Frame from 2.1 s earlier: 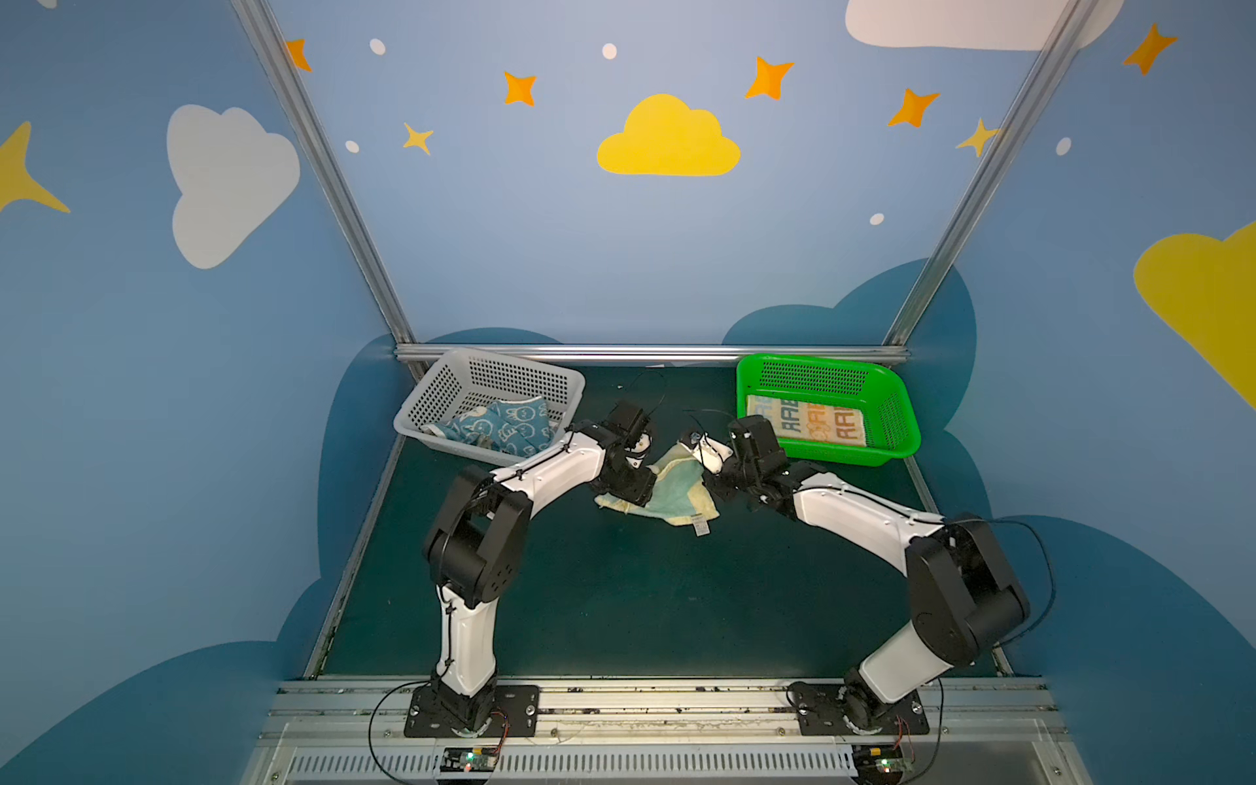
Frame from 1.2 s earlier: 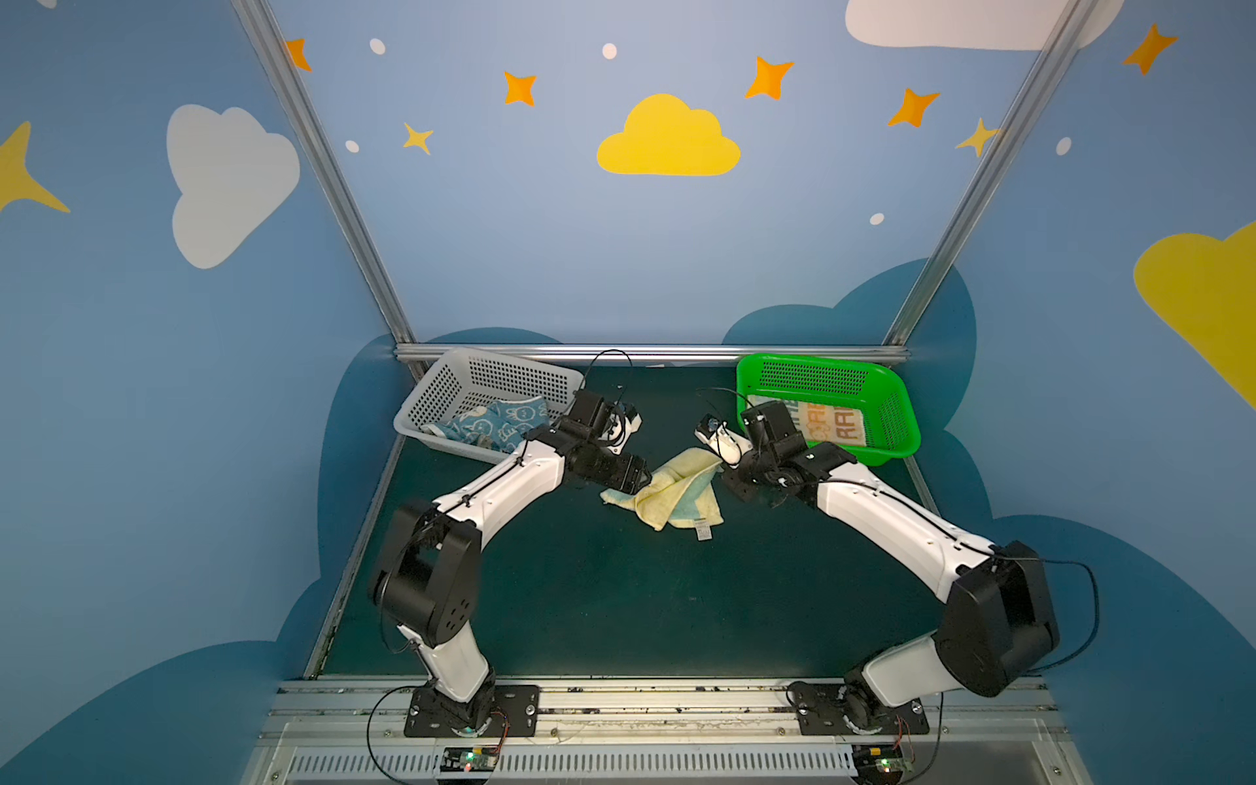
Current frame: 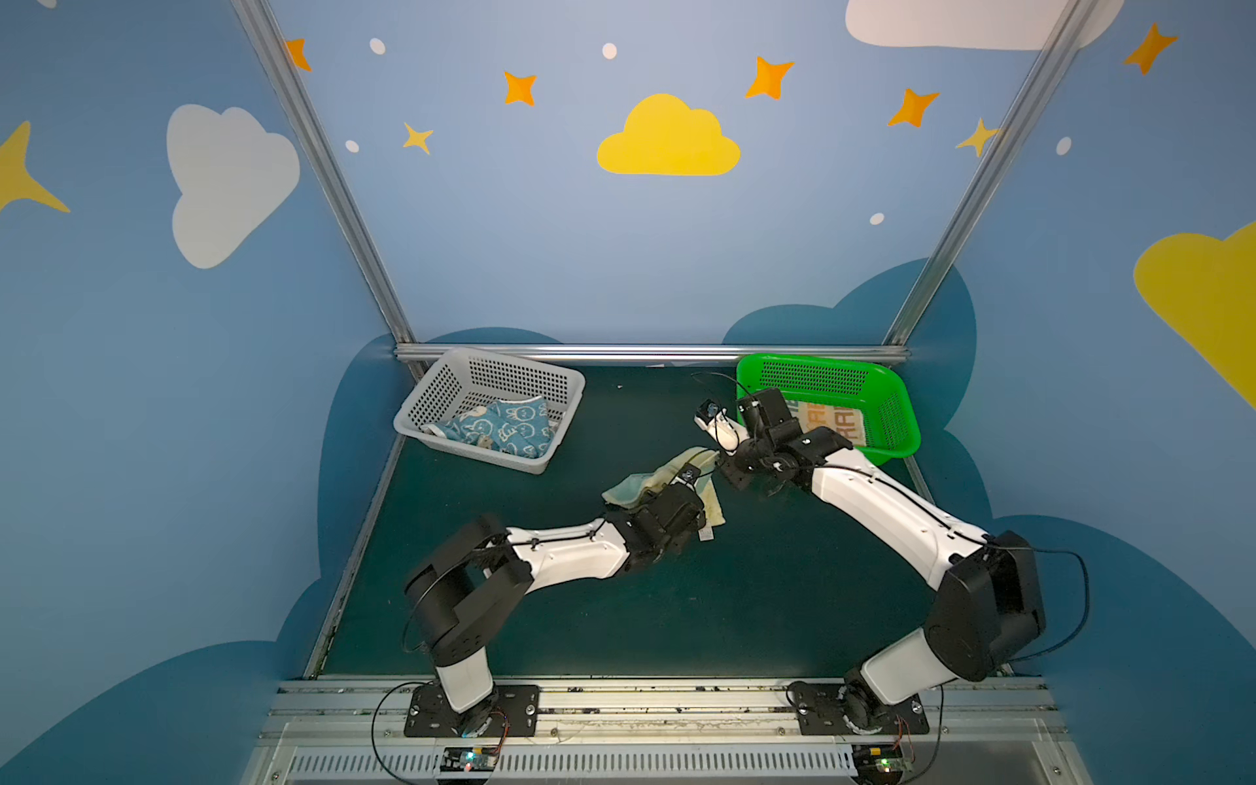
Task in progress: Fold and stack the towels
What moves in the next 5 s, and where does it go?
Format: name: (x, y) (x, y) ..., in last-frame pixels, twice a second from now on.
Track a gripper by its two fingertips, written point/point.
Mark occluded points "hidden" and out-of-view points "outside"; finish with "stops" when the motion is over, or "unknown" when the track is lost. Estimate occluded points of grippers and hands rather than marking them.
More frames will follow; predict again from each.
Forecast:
yellow and teal towel: (671, 489) (671, 489) (671, 487) (670, 482) (665, 462) (665, 457) (665, 493) (659, 495) (657, 493) (656, 497) (655, 508)
left gripper: (691, 538)/(704, 522) (697, 530)/(709, 520) (695, 528)/(701, 522) (669, 480)/(675, 475) (648, 421)/(654, 417) (625, 421)/(631, 415) (620, 436)/(626, 430) (624, 422)/(630, 416) (628, 434)/(634, 428) (632, 430)/(638, 426) (619, 460)/(625, 456)
right gripper: (722, 467)/(720, 459) (724, 467)/(722, 459) (724, 463)/(722, 455) (727, 454)/(725, 446) (737, 420)/(735, 412) (758, 404)/(757, 396) (771, 414)/(771, 406) (750, 418)/(748, 410) (736, 426)/(734, 418) (722, 438)/(720, 430) (721, 464)/(719, 456)

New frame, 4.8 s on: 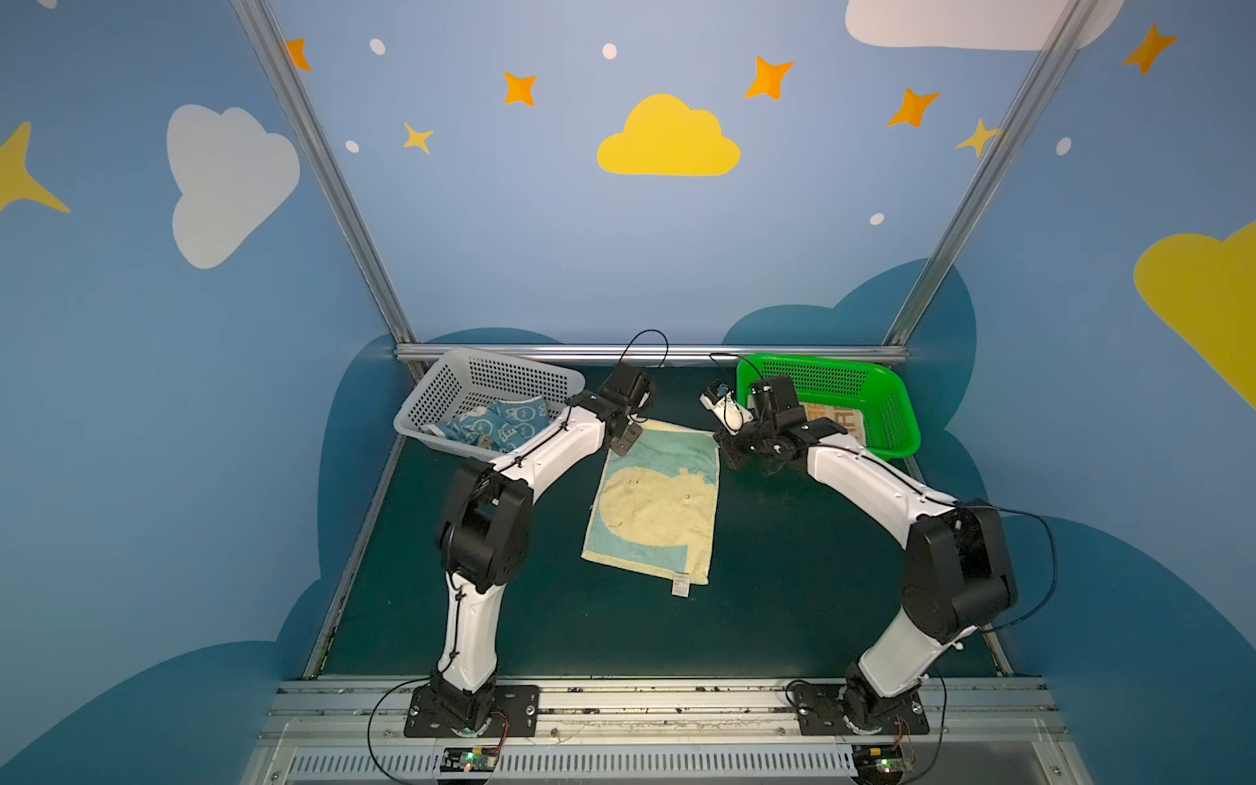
left gripper: (622, 449)/(628, 445) (614, 475)/(620, 471) (616, 508)/(622, 504) (618, 506)/(624, 502) (620, 498)/(626, 495) (620, 497)/(626, 494) (620, 497)/(626, 493) (619, 493)/(625, 489) (618, 511)/(624, 507) (619, 540)/(625, 536) (622, 566)/(628, 564)
right gripper: (722, 451)/(720, 444) (720, 483)/(718, 475) (709, 530)/(706, 524) (671, 540)/(669, 534) (663, 538)/(661, 532) (663, 539)/(661, 532) (663, 540)/(661, 532) (688, 520)/(686, 513) (708, 518)/(706, 511) (716, 534)/(714, 527) (720, 552)/(718, 544)

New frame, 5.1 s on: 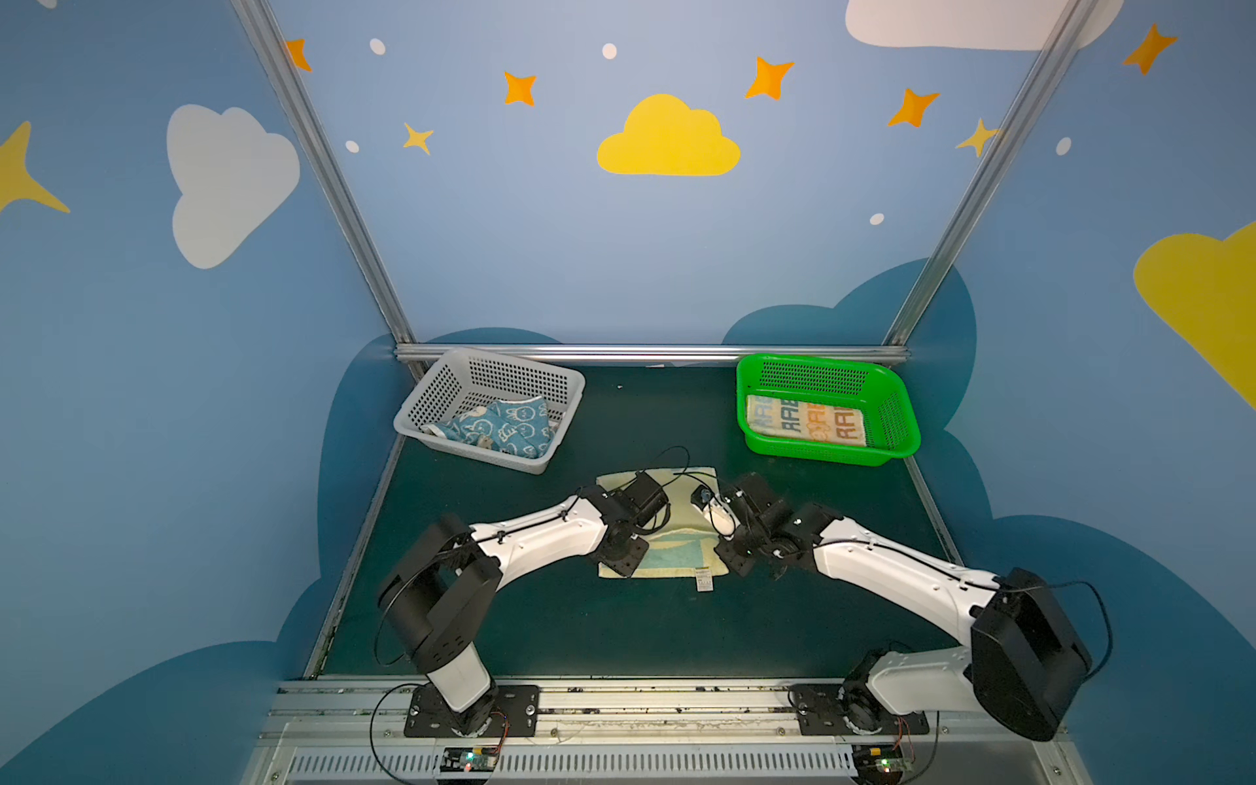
left gripper: (622, 571)/(628, 569) (617, 576)/(634, 577) (615, 530)/(635, 532) (615, 498)/(634, 499) (616, 493)/(633, 493) (616, 494)/(632, 494) (616, 492)/(628, 492) stops
right gripper: (720, 555)/(718, 548) (733, 554)/(723, 533) (731, 513)/(716, 492) (723, 482)/(708, 464) (718, 476)/(704, 459) (715, 477)/(703, 461) (709, 481)/(698, 467) (709, 481)/(697, 465) (726, 471)/(710, 453) (712, 463)/(701, 444) (695, 473)/(687, 460)

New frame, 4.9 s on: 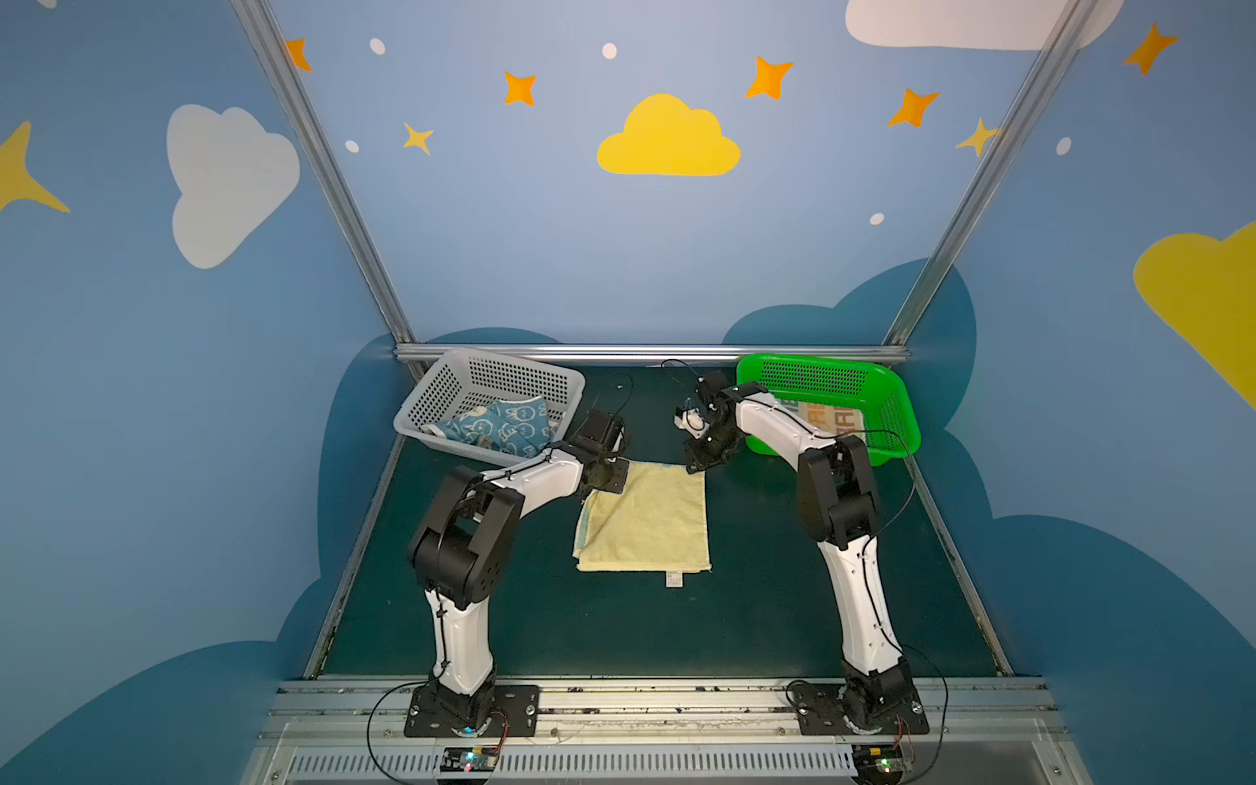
yellow and teal towel: (642, 518) (643, 520) (645, 520) (643, 527) (640, 533) (657, 515) (666, 506) (665, 518) (665, 538) (671, 547) (673, 549)
left gripper: (612, 491)/(620, 491) (612, 493)/(620, 493) (611, 495)/(619, 495) (603, 509)/(609, 508) (594, 523)/(600, 520) (610, 502)/(616, 498) (622, 493)/(628, 489) (616, 510)/(622, 504) (616, 552)/(622, 546) (619, 590)/(625, 584) (623, 619)/(630, 612)
right gripper: (695, 473)/(687, 459) (696, 474)/(690, 465) (704, 476)/(698, 470) (709, 485)/(703, 479) (705, 499)/(700, 492) (720, 474)/(716, 466) (727, 466)/(723, 458) (730, 489)/(726, 481) (733, 512)/(729, 505) (737, 534)/(732, 524) (743, 542)/(736, 519)

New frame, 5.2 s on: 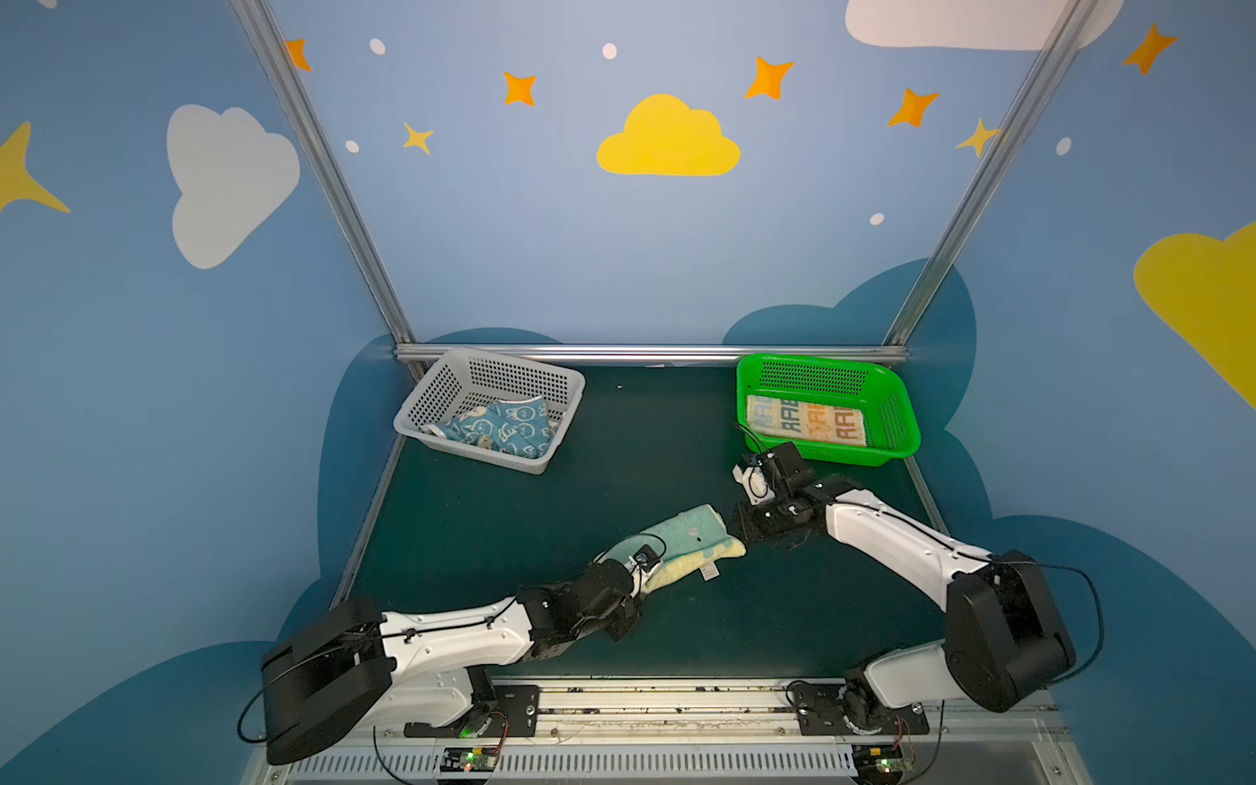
yellow and teal towel: (673, 549) (673, 560) (675, 561) (675, 561) (673, 559) (658, 558) (661, 535) (687, 469) (722, 409) (757, 400) (788, 405)
left gripper: (624, 630)/(632, 622) (618, 626)/(646, 592) (619, 602)/(643, 567) (629, 593)/(648, 565) (624, 587)/(638, 561) (629, 582)/(639, 560) (634, 580)/(644, 553) (629, 576)/(639, 545) (629, 574)/(638, 541) (633, 569)/(641, 535) (637, 564)/(645, 529)
right gripper: (746, 544)/(738, 514) (718, 549)/(708, 528) (719, 560)/(715, 537) (735, 528)/(721, 513) (718, 538)/(706, 526) (692, 538)/(685, 529) (691, 512)/(687, 504) (712, 443)/(708, 434) (741, 390)/(738, 381) (778, 387)/(775, 377) (815, 395)/(812, 384)

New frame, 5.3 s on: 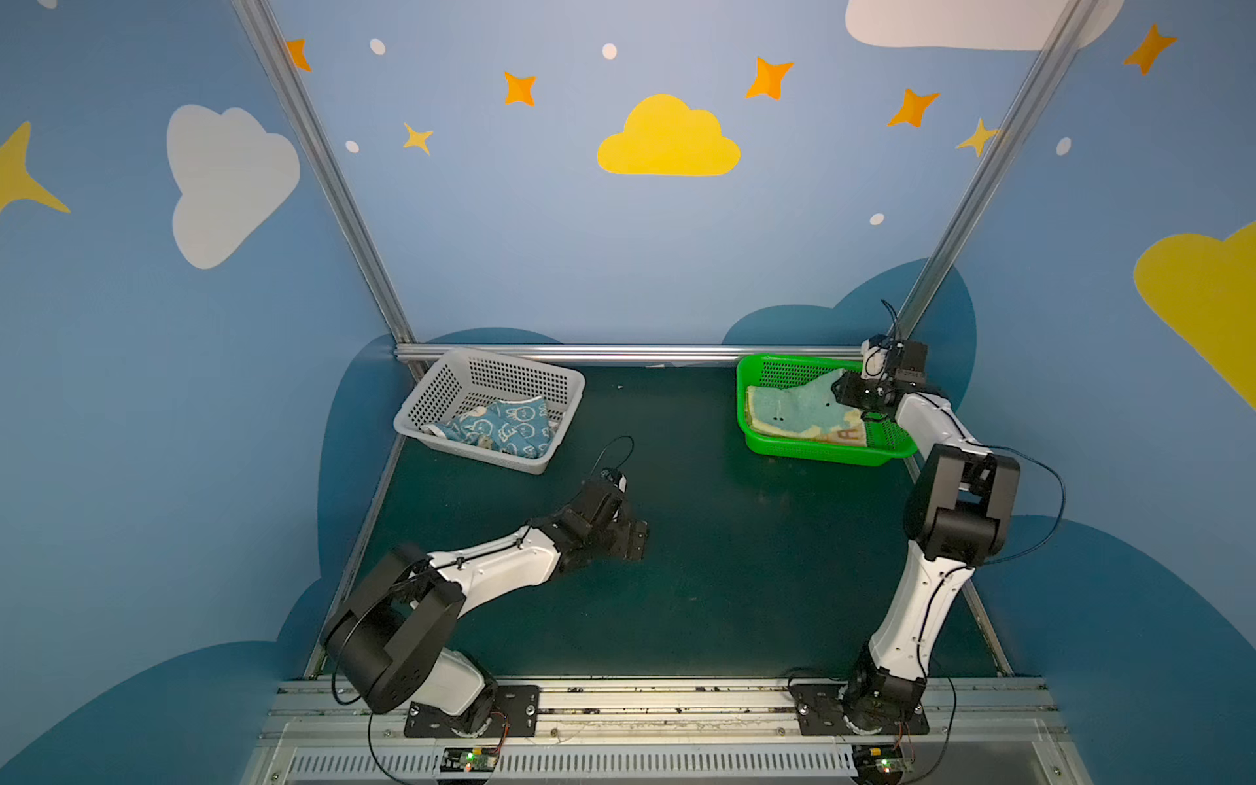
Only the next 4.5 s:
blue patterned towel: (500, 426) (500, 426) (500, 426) (500, 426) (500, 426) (505, 426) (535, 409) (616, 438) (676, 511) (691, 534)
left gripper: (640, 561)/(648, 526) (638, 540)/(644, 506) (574, 480)/(588, 457) (510, 420)/(532, 408) (487, 418)/(512, 406) (489, 417)/(507, 406) (532, 395)/(540, 384) (630, 431)/(636, 419) (668, 521)/(680, 508) (674, 573)/(697, 554)
right gripper: (838, 400)/(834, 389) (826, 414)/(826, 392) (769, 437)/(764, 414) (712, 459)/(703, 436) (720, 481)/(712, 451) (717, 488)/(710, 458) (714, 493)/(706, 462) (726, 488)/(722, 455) (744, 486)/(744, 451) (737, 490)/(734, 458)

